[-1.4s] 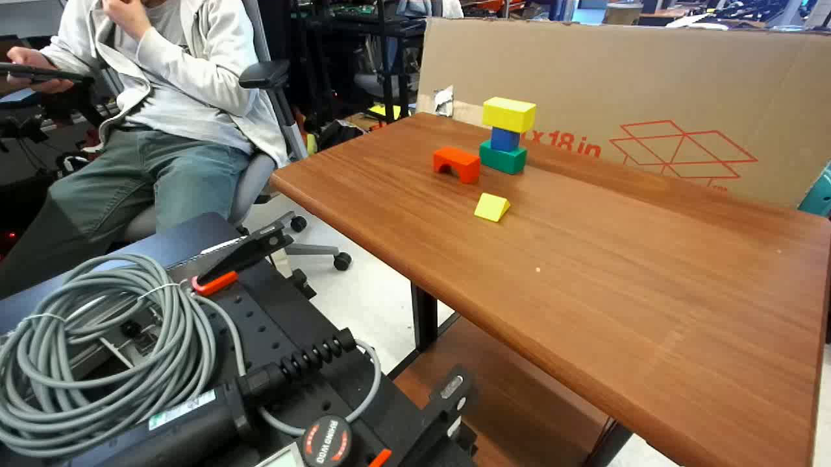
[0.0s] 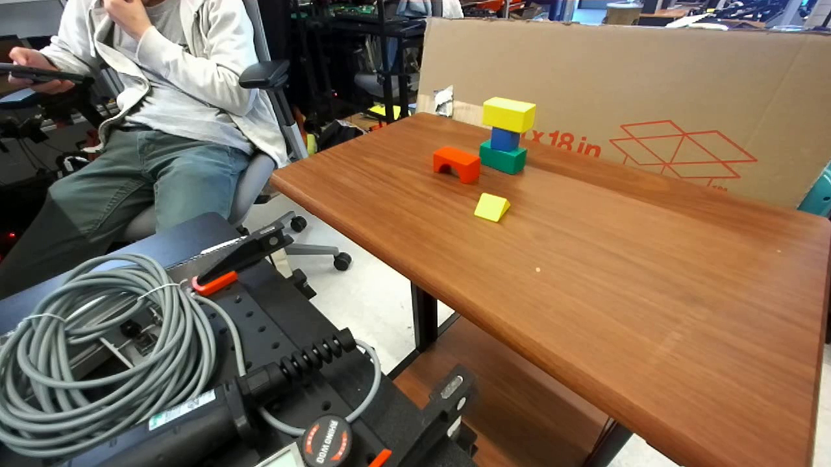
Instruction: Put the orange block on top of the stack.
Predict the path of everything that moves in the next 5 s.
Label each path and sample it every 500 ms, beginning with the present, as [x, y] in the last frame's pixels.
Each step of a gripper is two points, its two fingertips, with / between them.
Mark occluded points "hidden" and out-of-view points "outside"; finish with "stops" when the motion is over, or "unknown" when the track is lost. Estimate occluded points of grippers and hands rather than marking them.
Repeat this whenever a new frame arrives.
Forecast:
orange arch block: [456, 163] [456, 163] [456, 163] [456, 163] [456, 163] [456, 163] [456, 163] [453, 162] [454, 158] [453, 123] [490, 83]
gripper: outside outside [434, 19]/[361, 17] [453, 102]/[390, 87] [469, 133]/[411, 117] [472, 157]/[417, 141] [479, 159]/[425, 143] [473, 165]/[429, 151] [471, 164]/[440, 153] [468, 133]/[435, 121] [516, 80]/[478, 71]

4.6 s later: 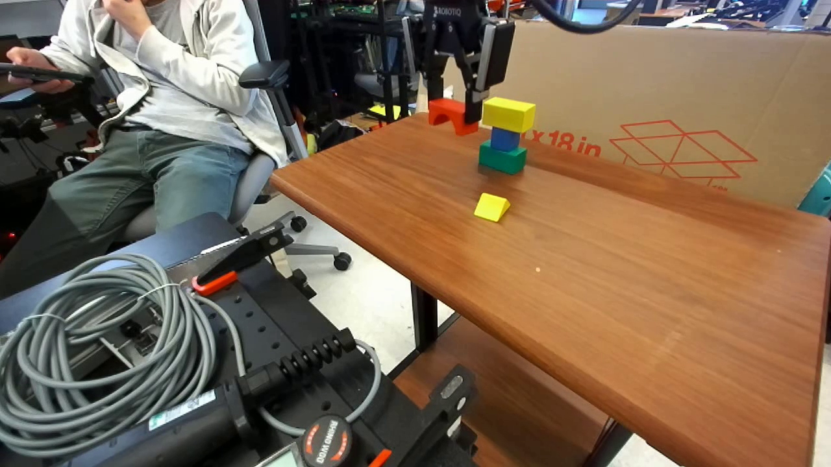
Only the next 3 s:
orange arch block: [453, 115] [499, 75] [518, 60] [516, 68] [510, 79] [510, 83] [509, 88]
gripper: [471, 122]/[438, 111] [526, 74]/[487, 65] [543, 65]/[499, 59] [541, 71]/[497, 68] [535, 82]/[491, 79] [535, 88]/[490, 85] [547, 83]/[482, 78]

